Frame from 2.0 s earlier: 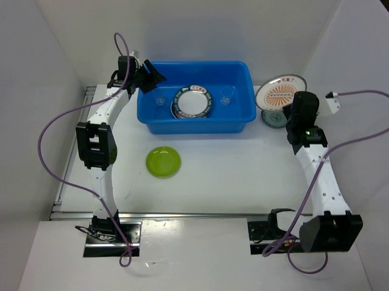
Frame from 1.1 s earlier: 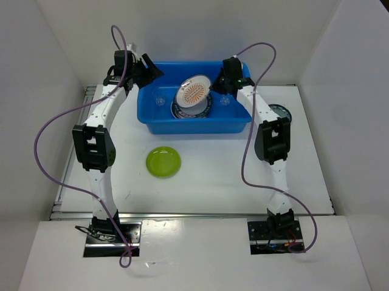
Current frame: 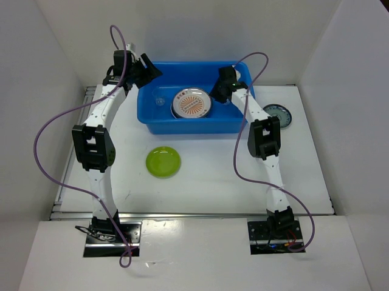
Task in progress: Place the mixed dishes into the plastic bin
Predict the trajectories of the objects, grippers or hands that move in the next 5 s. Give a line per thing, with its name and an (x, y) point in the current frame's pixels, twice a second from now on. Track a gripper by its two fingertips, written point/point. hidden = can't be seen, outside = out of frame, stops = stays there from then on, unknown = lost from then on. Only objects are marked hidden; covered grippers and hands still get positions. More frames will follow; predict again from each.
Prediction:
small teal patterned plate: (276, 116) (276, 116) (276, 116) (276, 116) (275, 115) (275, 114) (275, 114) (273, 113) (266, 109) (273, 68) (216, 79)
robot's right gripper: (210, 97)/(215, 100) (231, 74)/(238, 78) (292, 113)/(297, 119) (281, 128)/(286, 134) (279, 127)/(282, 133) (280, 120)/(284, 127) (278, 123)/(281, 129) (273, 123)/(274, 125) (273, 121)/(273, 121) (286, 82)/(286, 82) (228, 79)/(228, 79)

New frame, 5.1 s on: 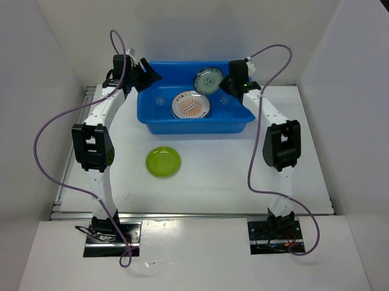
small teal patterned plate: (208, 81) (200, 90) (191, 98) stops
lime green plate: (163, 162) (163, 162) (163, 162) (163, 162) (163, 162) (163, 162) (163, 162) (165, 161) (169, 157) (175, 147) (201, 119)
robot's left gripper: (151, 84)/(161, 78) (151, 85)/(161, 78) (150, 85)/(160, 78) (142, 79)/(154, 72) (143, 118)/(156, 113) (140, 151)/(152, 144) (143, 161)/(154, 154) (147, 166)/(155, 161) (153, 163)/(153, 163) (157, 151)/(157, 151) (184, 117)/(184, 117)
robot's right gripper: (222, 85)/(222, 85) (208, 99)/(208, 99) (203, 103)/(206, 104) (205, 90)/(214, 93) (220, 92)/(230, 94) (229, 92)/(240, 94) (230, 95)/(241, 98) (231, 96)/(243, 99) stops

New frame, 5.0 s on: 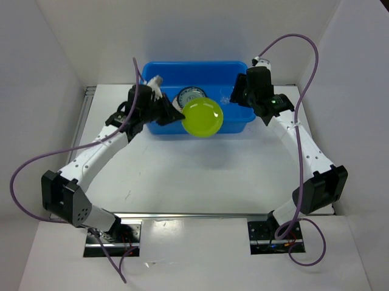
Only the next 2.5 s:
lime green plate: (202, 117) (201, 94) (196, 93) (190, 97) (191, 99) (191, 99)
robot's left gripper: (184, 117)/(184, 117) (190, 90)/(190, 90) (183, 94)/(183, 94) (176, 98)/(177, 97) (175, 91)/(188, 84) (164, 83)/(179, 77)
robot's right gripper: (233, 95)/(244, 98) (244, 98)/(256, 101) (250, 102)/(261, 106) (249, 104)/(259, 108) (248, 104)/(258, 108) (247, 107)/(263, 113)

